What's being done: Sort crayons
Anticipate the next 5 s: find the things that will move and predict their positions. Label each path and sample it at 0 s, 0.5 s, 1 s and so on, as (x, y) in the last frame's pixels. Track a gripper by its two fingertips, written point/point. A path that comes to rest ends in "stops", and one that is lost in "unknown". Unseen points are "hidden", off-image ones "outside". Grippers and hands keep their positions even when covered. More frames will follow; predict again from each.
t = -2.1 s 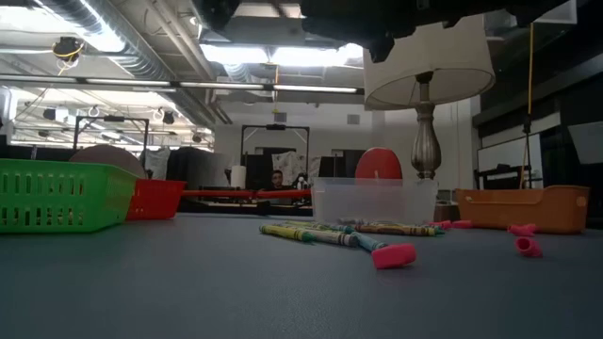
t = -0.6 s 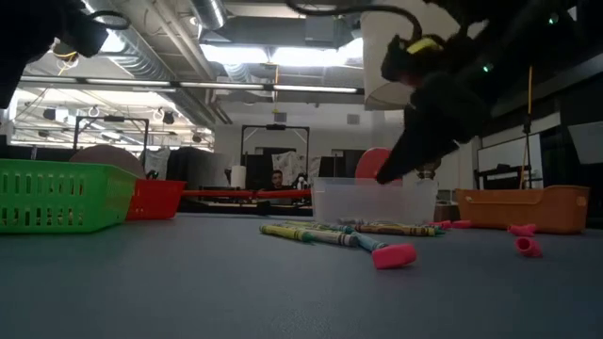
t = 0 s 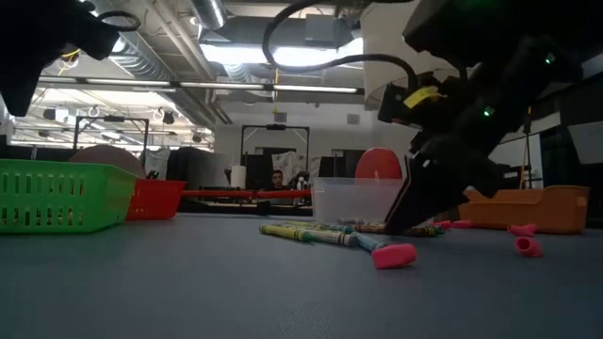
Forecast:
brown crayon: (394, 229) (393, 229) (392, 230) (392, 230) (391, 231) (397, 215) (464, 151) (502, 136) (517, 164) (516, 186) hidden
robot's left gripper: (10, 115)/(13, 115) (18, 116)/(21, 115) (29, 117)/(32, 116) (87, 109)/(89, 104) (150, 93)/(152, 87) (202, 56)/(204, 49) (235, 46)/(236, 39) (268, 100)/(271, 96) (307, 146)/(306, 143) (297, 170)/(291, 169) (292, 177)/(284, 177)
robot's right gripper: (386, 231)/(387, 224) (381, 233)/(383, 226) (389, 241)/(389, 237) (391, 242)/(391, 240) (392, 240)/(392, 240) (401, 216)/(400, 216) (460, 152)/(459, 153) (499, 139)/(499, 139) (517, 164)/(517, 164) (523, 185)/(525, 184) (516, 185)/(521, 183)

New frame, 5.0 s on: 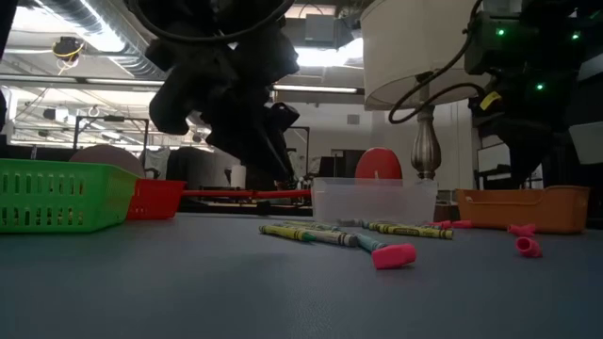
green crayon: (287, 233) (287, 233) (293, 233) (299, 232) (271, 195) (191, 164) (91, 153) hidden hidden hidden hidden
blue crayon: (370, 243) (370, 243) (370, 243) (428, 246) (473, 247) (485, 247) (479, 248) (479, 248) (479, 248) (490, 247) (498, 246)
green crayon: (311, 228) (311, 228) (311, 228) (316, 228) (322, 229) stops
pink eraser cap: (528, 247) (528, 247) (528, 247) (528, 247) (528, 247) (528, 247) (528, 247) (528, 247) (528, 247) (536, 246) (543, 245)
robot's left gripper: (292, 177)/(284, 177) (276, 227)/(267, 229) (268, 239)/(259, 241) (261, 241)/(260, 242) (262, 209)/(261, 209) (164, 142)/(164, 141) (66, 147)/(63, 146) (83, 151)/(68, 149) stops
robot's right gripper: (516, 185)/(521, 183) (513, 185)/(517, 183) (510, 186)/(514, 185) (482, 179)/(487, 182) (450, 151)/(454, 158) (438, 109)/(440, 121) (441, 132)/(444, 146) (437, 184)/(443, 196) (435, 188)/(443, 193) (448, 245)/(457, 245) (452, 246)/(453, 245)

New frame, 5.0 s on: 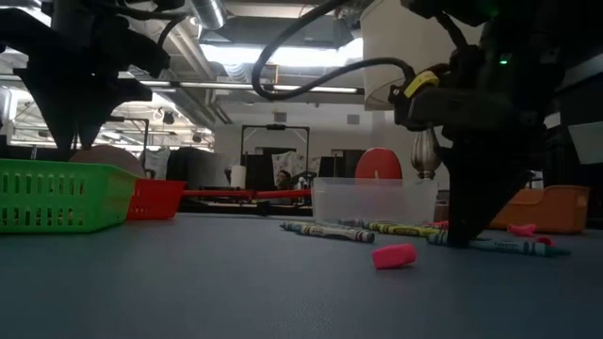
blue crayon: (498, 246) (494, 245) (410, 231) (316, 184) (256, 121) (211, 11) hidden hidden hidden hidden hidden
robot's left gripper: (84, 151)/(66, 148) (62, 136)/(40, 130) (78, 85)/(56, 72) (102, 73)/(85, 61) (119, 66)/(104, 53) (147, 50)/(136, 37) outside outside outside outside outside
robot's right gripper: (452, 246)/(453, 245) (445, 244)/(446, 244) (379, 222)/(380, 223) (290, 169)/(290, 169) (239, 102)/(240, 103) outside outside outside outside outside outside

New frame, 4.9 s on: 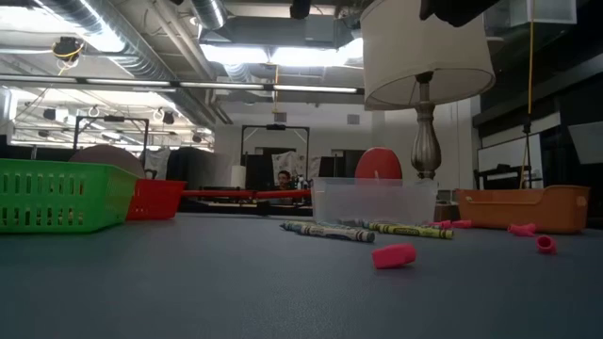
gray crayon: (329, 232) (329, 232) (329, 232) (329, 232) (329, 232) (329, 232) (329, 232) (329, 232) (329, 232) (322, 235) (316, 236)
robot's left gripper: outside (104, 20)/(102, 17) outside outside outside outside outside outside outside outside outside
robot's right gripper: outside (240, 3)/(246, 22) (298, 106)/(300, 115) (304, 116)/(307, 126) (341, 169)/(345, 175) (342, 186)/(343, 193) (335, 221)/(339, 221) (344, 228)/(348, 225) (347, 231)/(350, 229) (351, 234)/(352, 234) (346, 236)/(348, 235)

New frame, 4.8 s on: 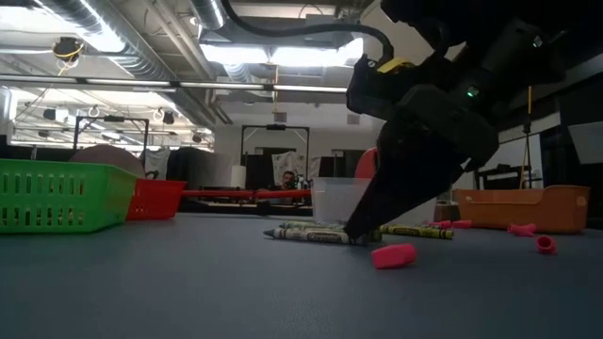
gray crayon: (318, 236) (313, 236) (313, 228) (319, 183) (333, 151) (352, 167) (363, 185) (363, 206) (363, 215) stops
green crayon: (332, 231) (332, 231) (332, 231) (332, 232) (332, 232) (332, 232) (332, 232) (332, 232) (328, 231) (321, 229) (314, 228)
robot's left gripper: outside outside outside (67, 45)/(61, 32) (197, 47)/(196, 40) (255, 62)/(256, 57) (314, 136)/(315, 133) (310, 207)/(310, 206) (303, 240)/(303, 241) (302, 242)/(302, 242) (299, 236)/(299, 236)
robot's right gripper: (346, 230)/(348, 229) (346, 250)/(348, 248) (347, 248)/(347, 248) (348, 181)/(348, 181) (355, 156)/(355, 156) (374, 176)/(374, 176) (374, 178)/(376, 176) (373, 178)/(376, 175) (373, 179)/(377, 176) (367, 157)/(371, 159) (370, 113)/(369, 121)

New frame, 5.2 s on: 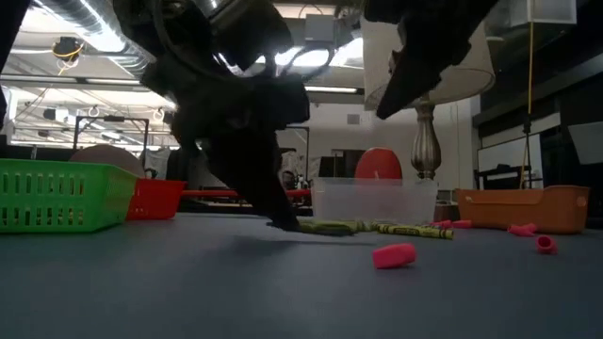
green crayon: (311, 227) (205, 126) (109, 130) (69, 153) hidden hidden hidden hidden hidden hidden hidden
blue crayon: (320, 227) (322, 228) (322, 228) (322, 228) (322, 228) (322, 228) (322, 228) (329, 227) (325, 218) (313, 204) (291, 176)
blue crayon: (312, 228) (312, 228) (312, 228) (312, 228) (312, 228) (312, 228) (309, 229) (301, 229) (289, 230) (273, 231) (260, 232)
robot's left gripper: (293, 227)/(293, 227) (195, 124)/(194, 123) (59, 117)/(58, 116) (45, 145)/(44, 145) (52, 146)/(40, 145) (59, 146)/(45, 144) (61, 145)/(48, 144) (77, 143)/(65, 141) (148, 106)/(138, 97) (160, 96)/(150, 86) (166, 90)/(156, 79)
robot's right gripper: (383, 108)/(380, 117) (399, 129)/(398, 136) (388, 147)/(391, 152) (343, 108)/(349, 119) (329, 114)/(337, 123) (319, 173)/(330, 177) (326, 226)/(338, 227) (331, 233)/(340, 233) (336, 233)/(337, 233) (330, 227)/(332, 227) (297, 180)/(299, 181)

